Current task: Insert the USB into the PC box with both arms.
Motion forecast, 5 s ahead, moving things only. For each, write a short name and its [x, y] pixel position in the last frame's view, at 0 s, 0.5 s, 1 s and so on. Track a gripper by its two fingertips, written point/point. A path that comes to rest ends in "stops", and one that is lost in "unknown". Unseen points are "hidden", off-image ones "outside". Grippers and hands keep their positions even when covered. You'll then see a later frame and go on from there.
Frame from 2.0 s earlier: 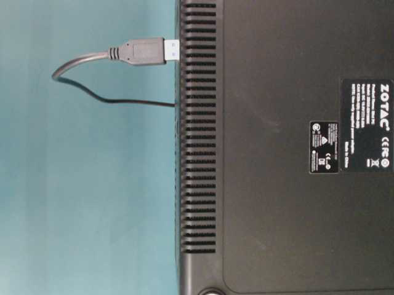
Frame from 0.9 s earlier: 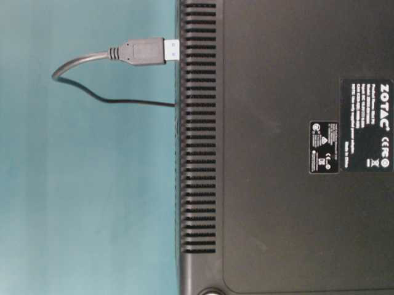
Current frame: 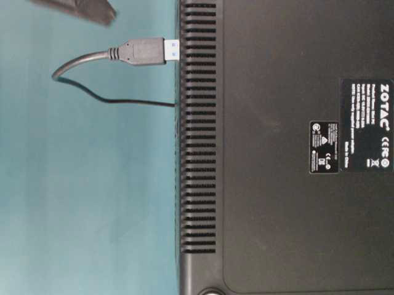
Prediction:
black USB plug with cable: [144, 52] [144, 52] [144, 52] [144, 52] [144, 52] [140, 54] [136, 58] [123, 66] [121, 106] [129, 128] [135, 130]
black robot gripper: [98, 0]/[112, 18] [117, 33]/[132, 41] [121, 51]/[139, 60] [132, 53]/[148, 61] [136, 55]/[148, 62] [135, 58]/[145, 63] [133, 61]/[141, 64] [125, 68]/[130, 69] [126, 108]/[129, 107] [134, 130]/[138, 129] [140, 132]/[143, 131]

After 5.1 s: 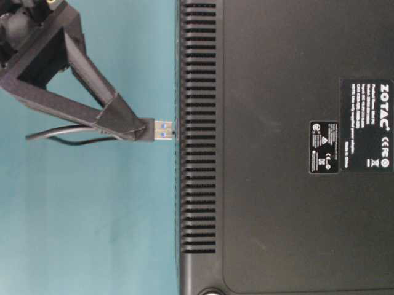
black USB plug with cable: [136, 130] [140, 129] [140, 132] [140, 133] [140, 132] [140, 131] [147, 128] stops
black robot gripper: [142, 132]/[144, 130] [146, 131]/[148, 130] [147, 134]/[149, 132] [148, 134]/[149, 133] [148, 133]/[150, 132] [148, 132]/[150, 131] [158, 130]/[160, 128] [161, 130]/[163, 128] [166, 127]/[167, 127] [172, 124]/[172, 125] [161, 126]/[161, 126]

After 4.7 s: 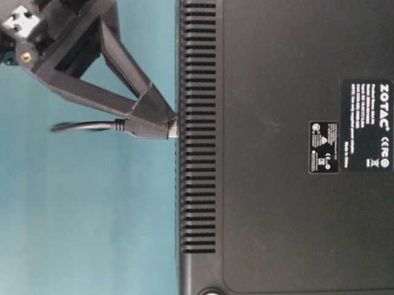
black robot gripper: [174, 122]/[174, 124] [152, 128]/[154, 127] [130, 134]/[134, 130] [123, 136]/[128, 131] [125, 137]/[130, 133] [129, 139]/[135, 134] [132, 139]/[137, 134] [132, 138]/[138, 133] [132, 138]/[138, 133] [132, 138]/[138, 133] [142, 130]/[146, 126]

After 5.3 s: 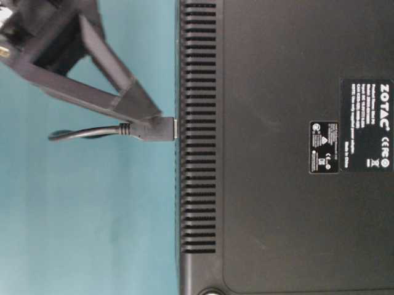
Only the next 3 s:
black robot gripper: [155, 119]/[158, 117] [101, 101]/[106, 101] [81, 57]/[90, 61] [60, 14]/[75, 22] [49, 0]/[69, 2] outside outside

